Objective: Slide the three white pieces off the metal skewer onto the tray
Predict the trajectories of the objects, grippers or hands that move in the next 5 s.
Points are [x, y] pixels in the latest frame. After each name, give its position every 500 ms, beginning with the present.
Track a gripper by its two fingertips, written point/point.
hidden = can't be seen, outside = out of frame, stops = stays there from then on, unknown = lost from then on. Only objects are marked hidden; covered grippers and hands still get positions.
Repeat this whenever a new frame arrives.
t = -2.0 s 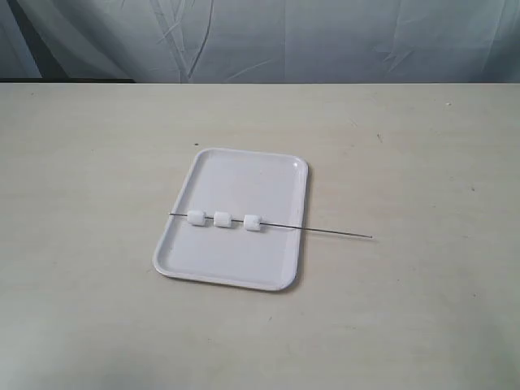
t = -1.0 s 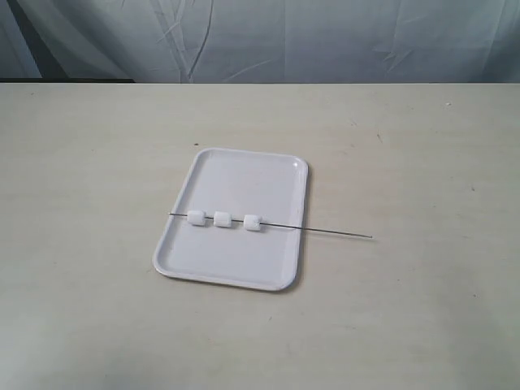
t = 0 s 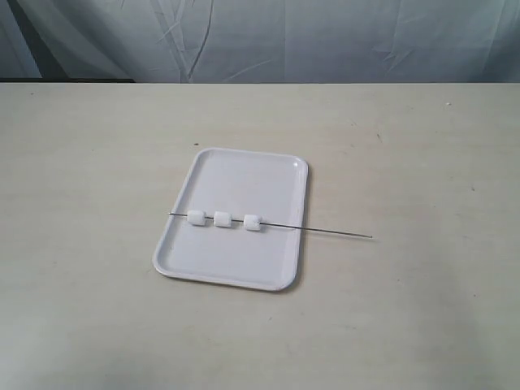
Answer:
thin metal skewer: [271, 225] [271, 225] [271, 225] [271, 225] [271, 225] [278, 210] [286, 194] [293, 179] [279, 183] [264, 187] [248, 221]
white marshmallow piece: [196, 218] [196, 218] [196, 218] [196, 218] [196, 216] [200, 195] [205, 173] [209, 152] [202, 142] [195, 133] [183, 157]
white marshmallow piece: [223, 219] [223, 219] [223, 219] [223, 219] [223, 219] [227, 199] [231, 180] [236, 160] [225, 154] [215, 148] [201, 175]
white marshmallow piece: [253, 223] [253, 223] [253, 223] [253, 223] [253, 222] [258, 205] [262, 188] [267, 171] [253, 169] [238, 167] [222, 196]
robot's left gripper: outside outside outside outside outside outside outside outside [49, 255]/[49, 255] [43, 244]/[43, 244] [94, 269]/[94, 269]
robot's right gripper: outside outside [402, 204]/[402, 204] [350, 220]/[361, 182] [334, 251]/[335, 231] [332, 248]/[332, 233] [338, 242]/[338, 241] [356, 205]/[356, 204] [332, 225]/[332, 224] [299, 232]/[300, 231] [283, 260]/[284, 259]

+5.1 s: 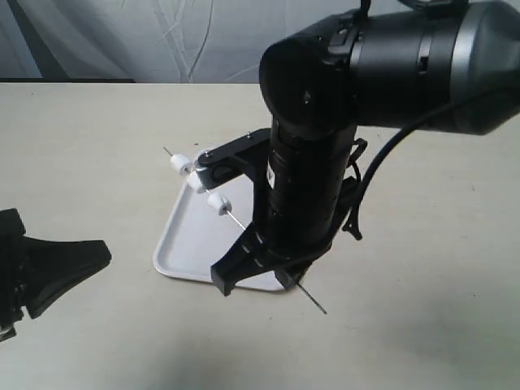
thin metal skewer: [245, 230] [258, 243] [254, 241] [252, 246] [246, 273] [225, 287] [217, 293] [209, 290] [219, 329] hidden [275, 276]
white marshmallow piece: [180, 164] [198, 175] [200, 171] [207, 169] [221, 188] [207, 200] [203, 205] [197, 200] [200, 192] [198, 182] [247, 191]
white marshmallow piece: [197, 182] [214, 194] [214, 189] [219, 190] [236, 204] hidden hidden hidden hidden hidden hidden
white marshmallow piece: [219, 203] [234, 215] [232, 212] [234, 215] [236, 237] [217, 253] [211, 258] [205, 253] [212, 275] hidden hidden
robot's left gripper: [106, 255]/[106, 255] [109, 279]/[122, 256] [125, 230]/[131, 220] [185, 238]/[189, 229] [185, 204]/[192, 193] [200, 218]/[213, 200] [199, 213]/[212, 195] [203, 207]/[208, 200] [200, 190]/[205, 184] [197, 183]/[203, 175] [223, 205]/[237, 187]
robot's right gripper: [284, 274]/[286, 273] [295, 291]/[296, 290] [288, 292]/[290, 291] [289, 291]/[290, 291] [245, 336]/[247, 336] [235, 353]/[236, 353] [219, 365]/[220, 365] [212, 366]/[214, 365] outside outside [294, 363]/[296, 363]

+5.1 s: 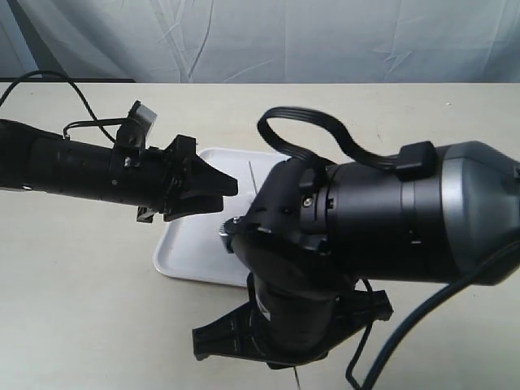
thin metal skewer: [275, 276] [243, 269] [239, 270] [238, 282] hidden hidden [245, 282] [226, 264] [223, 249] [241, 242] [233, 228]
robot's left gripper: [224, 205]/[238, 187] [227, 206]/[241, 189] [241, 212]/[249, 203] [239, 207]/[247, 198] [227, 193]/[235, 188] [214, 201]/[232, 183] [233, 220]/[252, 201] [225, 233]/[246, 217] [226, 225]/[247, 210] [216, 225]/[239, 212] [214, 224]/[237, 211]
robot's right gripper: [288, 355]/[290, 354] [252, 344]/[254, 343] [245, 345]/[247, 344] [242, 364]/[244, 364] outside outside [249, 354]/[251, 353] [227, 327]/[228, 327] [226, 305]/[228, 305] [249, 296]/[251, 295] [241, 280]/[243, 280]

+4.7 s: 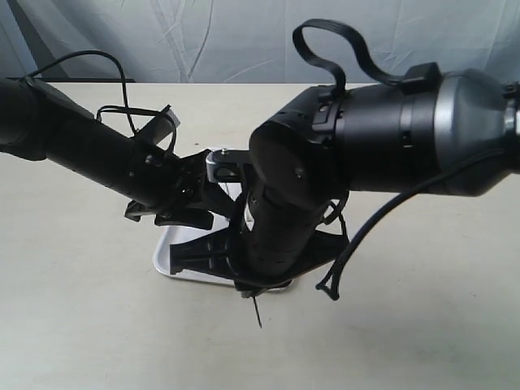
thin metal skewer: [240, 236] [229, 223] [231, 238] hidden [230, 362] [256, 327] [276, 285] [260, 265] [244, 246] [226, 242] [218, 245]
white marshmallow piece: hidden hidden hidden hidden [214, 201] hidden hidden hidden hidden hidden [238, 218]
robot's left gripper: [213, 225]/[236, 212] [217, 222]/[239, 209] [227, 214]/[235, 208] [224, 220]/[232, 215] [215, 203]/[224, 199] [205, 207]/[232, 193] [201, 187]/[229, 173] [179, 161]/[210, 149] [137, 168]/[170, 161] [73, 167]/[110, 163] outside/[24, 136]
robot's right gripper: [247, 288]/[249, 288] [233, 276]/[234, 276] [232, 288]/[234, 288] [246, 378]/[248, 377] outside outside [333, 321]/[335, 320] [283, 290]/[284, 289] [261, 259]/[262, 259] [253, 276]/[275, 262] [223, 223]/[246, 210]

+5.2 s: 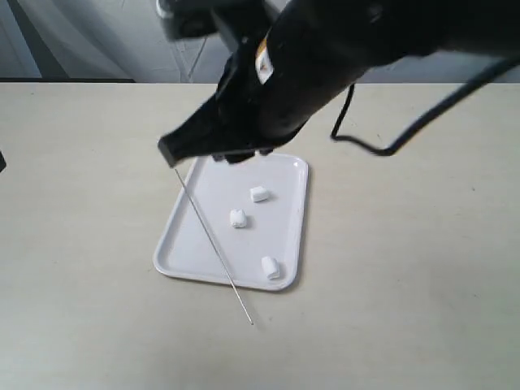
robot's left gripper: outside/[1, 154] outside outside outside outside outside outside outside outside outside outside
robot's right gripper: [213, 149]/[241, 134] outside outside outside outside outside outside outside outside outside outside

